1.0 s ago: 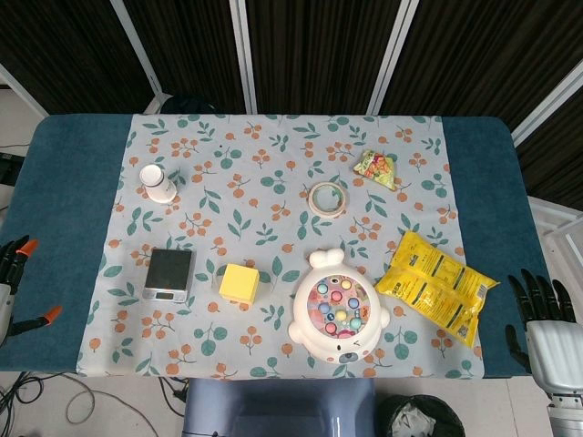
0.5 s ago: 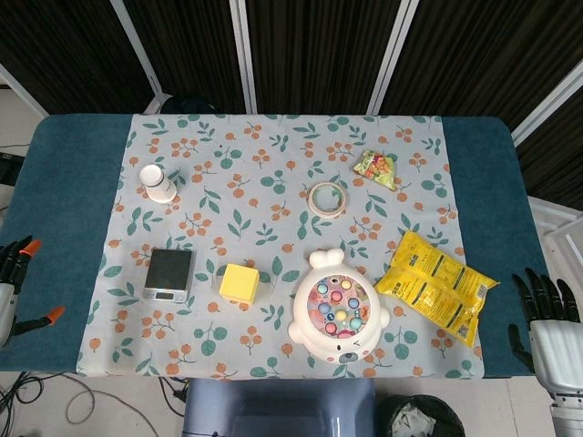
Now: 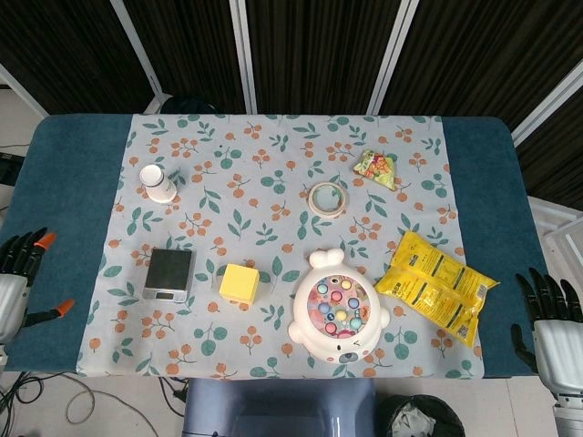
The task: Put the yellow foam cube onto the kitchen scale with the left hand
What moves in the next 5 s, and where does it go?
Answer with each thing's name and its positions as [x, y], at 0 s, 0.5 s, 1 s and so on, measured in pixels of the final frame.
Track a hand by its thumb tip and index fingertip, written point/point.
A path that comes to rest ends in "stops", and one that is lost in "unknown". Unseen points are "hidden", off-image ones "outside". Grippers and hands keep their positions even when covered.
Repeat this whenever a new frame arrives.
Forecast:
yellow foam cube: [240, 284] [240, 284] [240, 284] [240, 284] [240, 284] [227, 267] [166, 257] [151, 260] [158, 265] stops
left robot hand: [73, 300]/[54, 234] [140, 295]/[156, 229] [194, 303]/[218, 243] [225, 303]/[256, 249] [237, 298]/[260, 263] [224, 282]/[243, 245] [163, 274]/[180, 234] [148, 276]/[165, 238] [155, 281]/[171, 243] [159, 281]/[175, 243] [150, 287]/[172, 239]

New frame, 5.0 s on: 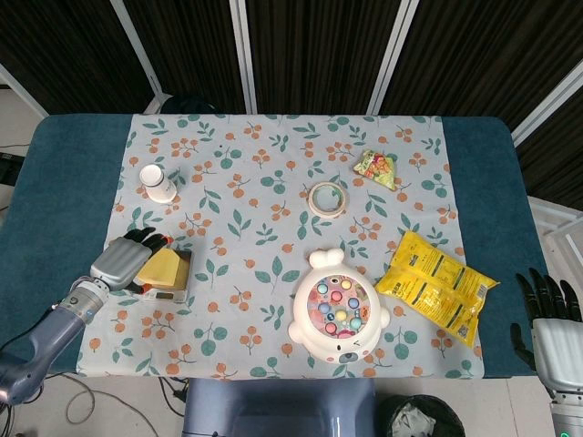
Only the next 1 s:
left robot hand: [150, 287]/[172, 239] [145, 280]/[163, 224] [75, 294]/[62, 230]

